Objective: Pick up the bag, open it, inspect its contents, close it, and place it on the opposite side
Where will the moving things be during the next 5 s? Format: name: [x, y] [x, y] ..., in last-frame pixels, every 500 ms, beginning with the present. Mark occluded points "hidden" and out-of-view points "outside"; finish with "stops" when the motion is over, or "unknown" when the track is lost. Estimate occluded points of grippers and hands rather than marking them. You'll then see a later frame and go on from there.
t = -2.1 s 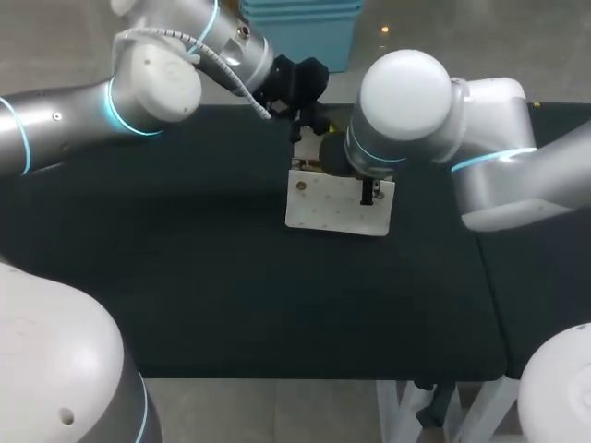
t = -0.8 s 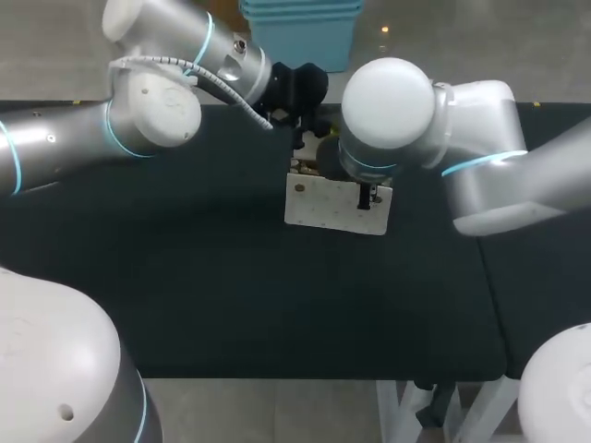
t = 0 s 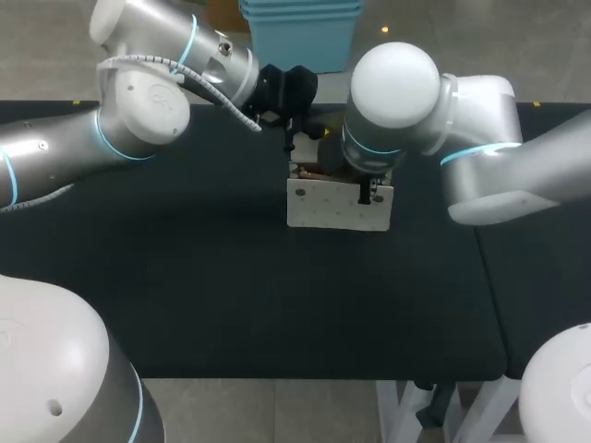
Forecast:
white handbag: [341, 181] [341, 181] [340, 182] [340, 182] [340, 182] [340, 181] [339, 181] [337, 181] [335, 184] [332, 187] [330, 189]
robot's left gripper: [330, 129] [331, 128] [328, 129] [328, 129] [328, 129] [328, 128] [328, 128] [327, 131] [328, 141] [325, 141] [322, 145]
robot's right gripper: [363, 171] [364, 181] [363, 186] [363, 186] [362, 184] [361, 178] [362, 159] [368, 159] [366, 177] [368, 182] [354, 210]

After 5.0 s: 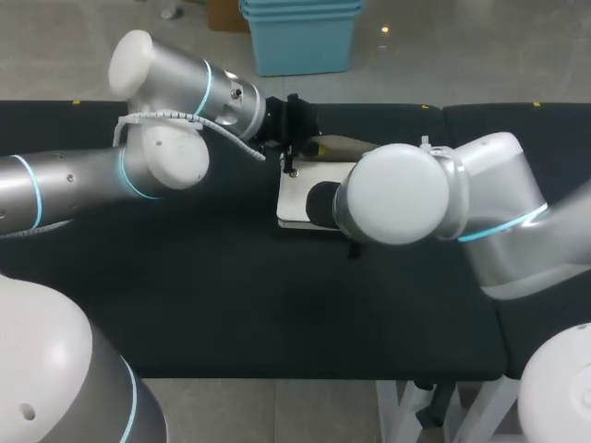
white handbag: [330, 189] [326, 198] [325, 200] [324, 202] [324, 203] stops
robot's left gripper: [322, 145] [320, 157] [322, 161] [323, 163] [322, 165] [321, 179] [315, 168] [313, 171] [310, 191] stops
robot's right gripper: [354, 210] [349, 224] [356, 225] [355, 221] stops

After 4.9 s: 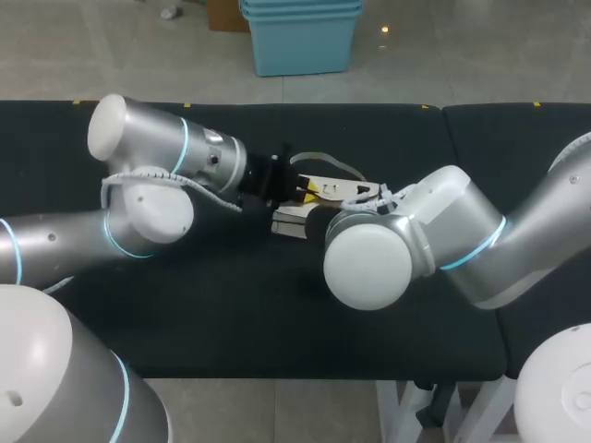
robot's left gripper: [311, 191] [307, 194] [305, 196] [309, 189] [309, 193] [310, 192] [308, 178] [303, 168] [298, 160] [289, 162] [281, 162]
robot's right gripper: [354, 220] [353, 221] [352, 221] [353, 221] [353, 220] [353, 221] [351, 220] [351, 216] [358, 203] [366, 192] [368, 180]

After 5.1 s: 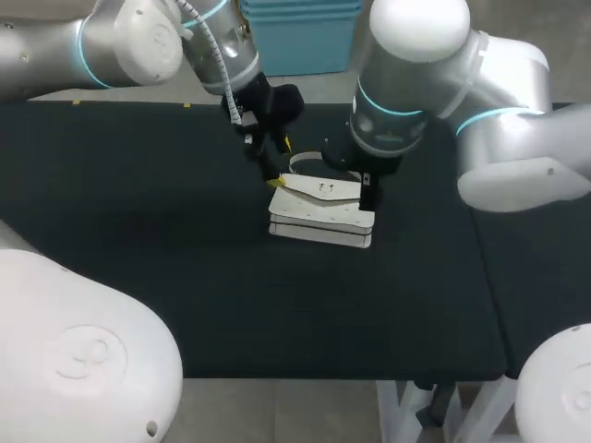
robot's left gripper: [282, 162] [285, 163] [276, 153] [276, 157] [273, 159] [267, 175] [275, 179] [283, 180] [285, 185] [283, 188] [282, 189]
robot's right gripper: [368, 179] [368, 177] [386, 152] [391, 156] [389, 155] [388, 178] [377, 190] [372, 192] [367, 196] [368, 198] [371, 200]

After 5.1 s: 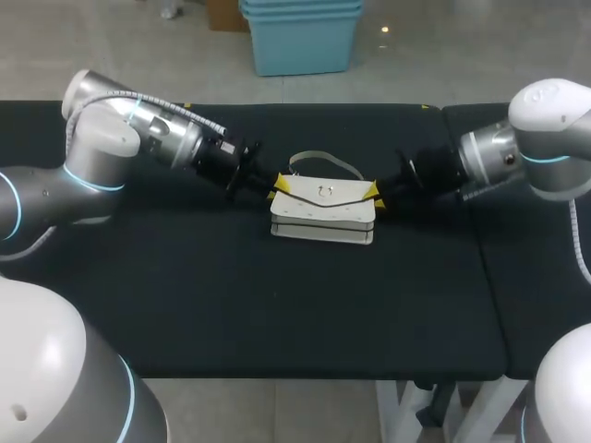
white handbag: [323, 206] [324, 206] [323, 206] [323, 204] [333, 200] [358, 192] [392, 177] [418, 166] [432, 158] [462, 144] [476, 136]
robot's left gripper: [282, 190] [276, 180] [251, 173] [235, 174] [215, 171] [213, 163] [191, 151] [165, 139] [157, 133] [141, 119] [121, 110]
robot's right gripper: [371, 200] [380, 196] [377, 205] [369, 210] [386, 201] [392, 199] [426, 180] [472, 159] [481, 156] [505, 143] [526, 136]

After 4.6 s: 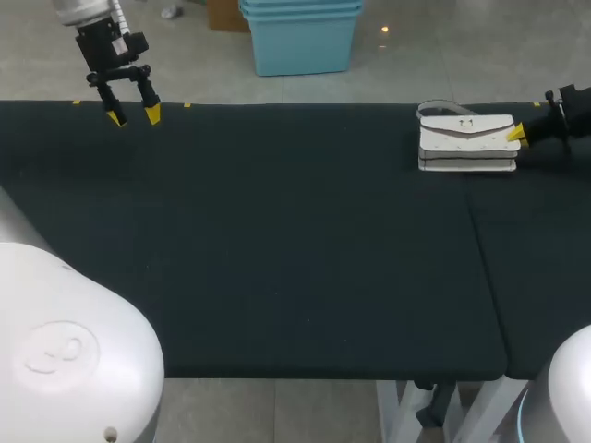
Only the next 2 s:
white handbag: [468, 140] [477, 135] [483, 131] stops
robot's left gripper: [136, 115] [118, 108] [113, 110] [113, 110] [108, 101]
robot's right gripper: [514, 140] [529, 134] [527, 133] [540, 126] [552, 108]

